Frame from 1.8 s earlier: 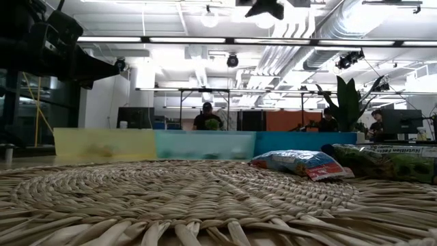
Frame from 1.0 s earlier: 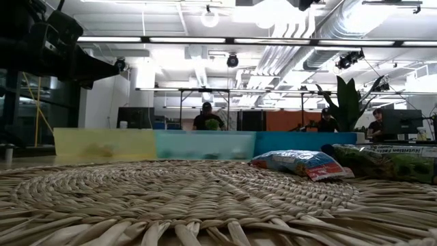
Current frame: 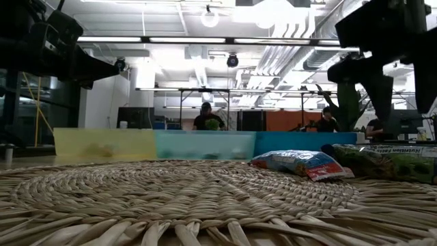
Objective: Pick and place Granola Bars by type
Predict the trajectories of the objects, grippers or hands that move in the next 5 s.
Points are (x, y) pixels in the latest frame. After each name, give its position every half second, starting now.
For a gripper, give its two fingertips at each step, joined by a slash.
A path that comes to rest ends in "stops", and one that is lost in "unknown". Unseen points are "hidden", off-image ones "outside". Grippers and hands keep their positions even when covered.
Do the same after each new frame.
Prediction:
light-colored granola bar: hidden hidden hidden hidden hidden (362, 147) (281, 75) hidden (200, 4) (206, 42) (214, 116)
robot's right gripper: (422, 114)/(387, 120) (416, 140)/(381, 141) (419, 150)/(383, 152) (427, 184)/(389, 180) (412, 184)/(389, 181) (359, 157)/(354, 157) (265, 73)/(263, 77) outside outside (200, 34)/(201, 37) (208, 113)/(210, 114)

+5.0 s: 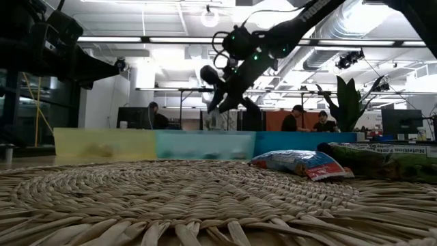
light-colored granola bar: (214, 116) (227, 125) (229, 127) (236, 148) stops
robot's right gripper: (208, 113)/(210, 114) (225, 124)/(228, 126) (223, 125)/(227, 127) (215, 122)/(224, 126) (185, 71)/(187, 81) outside outside (288, 7)/(288, 21) (326, 22)/(327, 34) (385, 24)/(381, 41) outside/(427, 85)

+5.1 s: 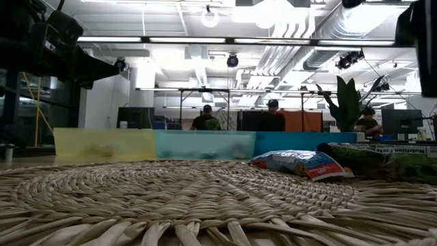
green granola bar: (385, 161) (385, 161) (385, 163) (387, 162) (389, 162) (354, 107) (299, 35) (278, 30) (257, 25) (293, 75) (287, 121)
robot's right gripper: (436, 78)/(428, 93) (414, 128)/(412, 133) (386, 165)/(392, 162) (389, 173)/(395, 167) (392, 170)/(394, 168) (364, 116)/(365, 117) outside outside (251, 26)/(252, 27) (289, 79)/(291, 79) (285, 125)/(286, 126)

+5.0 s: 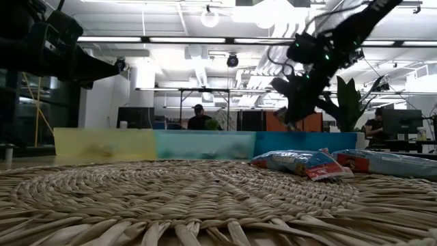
robot's right gripper: (285, 125)/(286, 126) (285, 131)/(290, 134) (259, 80)/(263, 91) outside/(266, 3) outside (336, 62)/(339, 72) (395, 100)/(388, 113) (428, 135)/(411, 147) (413, 154)/(400, 160) (418, 194)/(401, 191) (414, 196)/(402, 192)

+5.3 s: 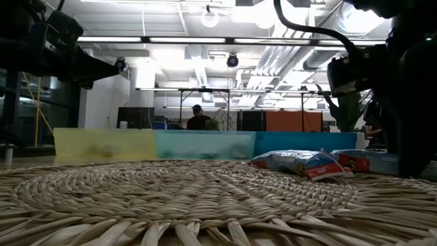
blue and red granola bar: (385, 163) hidden hidden hidden hidden hidden (160, 7) (149, 45) (151, 77) (151, 98) (150, 116)
robot's right gripper: (413, 195)/(404, 192) (394, 172)/(391, 173) (246, 20)/(247, 36) outside outside outside outside (143, 49)/(146, 54) (150, 76)/(153, 82) (140, 100)/(143, 105) (148, 114)/(152, 118)

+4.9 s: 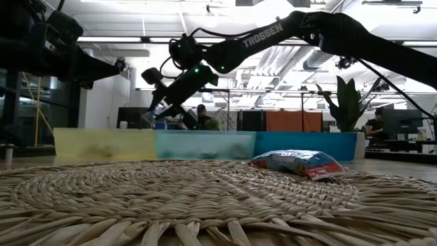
blue and red granola bar: (151, 115) (147, 120) (140, 138) (135, 151) stops
robot's right gripper: (148, 113)/(152, 117) (145, 113)/(150, 119) (140, 105)/(149, 115) (124, 43)/(126, 56) outside/(153, 8) (238, 7)/(234, 20) outside (260, 37)/(279, 52) (303, 146)/(336, 147) (267, 147)/(305, 153) (272, 166)/(310, 168)

